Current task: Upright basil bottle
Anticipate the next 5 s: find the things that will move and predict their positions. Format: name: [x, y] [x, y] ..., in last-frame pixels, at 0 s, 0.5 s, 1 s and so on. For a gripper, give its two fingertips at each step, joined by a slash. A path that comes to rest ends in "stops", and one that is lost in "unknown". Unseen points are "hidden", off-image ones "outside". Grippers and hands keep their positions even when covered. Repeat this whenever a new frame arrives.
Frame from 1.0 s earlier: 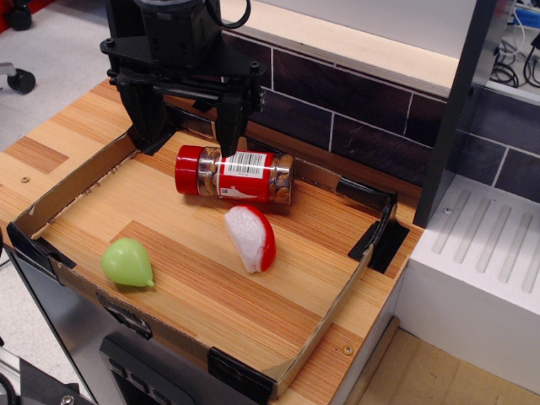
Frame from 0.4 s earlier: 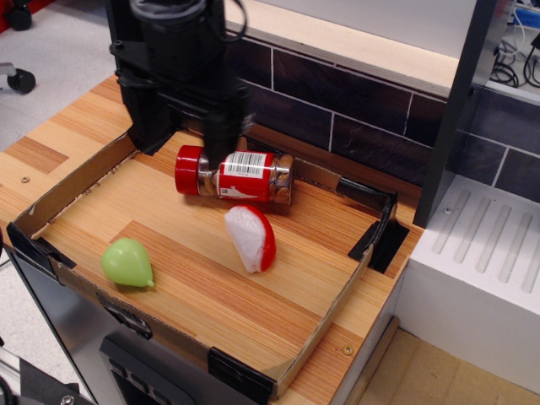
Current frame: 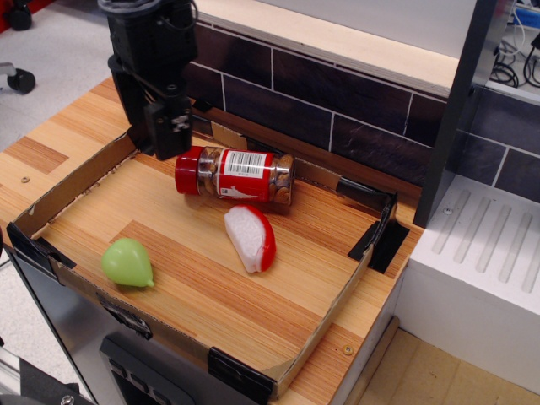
red-capped basil bottle: [235, 175] [235, 175] [235, 175] [235, 175] [235, 175] [236, 160] [232, 132] [207, 95] [168, 107] [125, 131] [134, 150]
black robot gripper: [148, 135]/[171, 158] [170, 123]/[166, 159] [175, 135]/[164, 171] [191, 149]/[174, 189] [196, 171]/[184, 203] [193, 149]/[181, 179] [195, 108]/[184, 137] [178, 66]/[167, 95] [134, 69]/[134, 105] [83, 84]/[98, 129] [85, 100]/[104, 148]

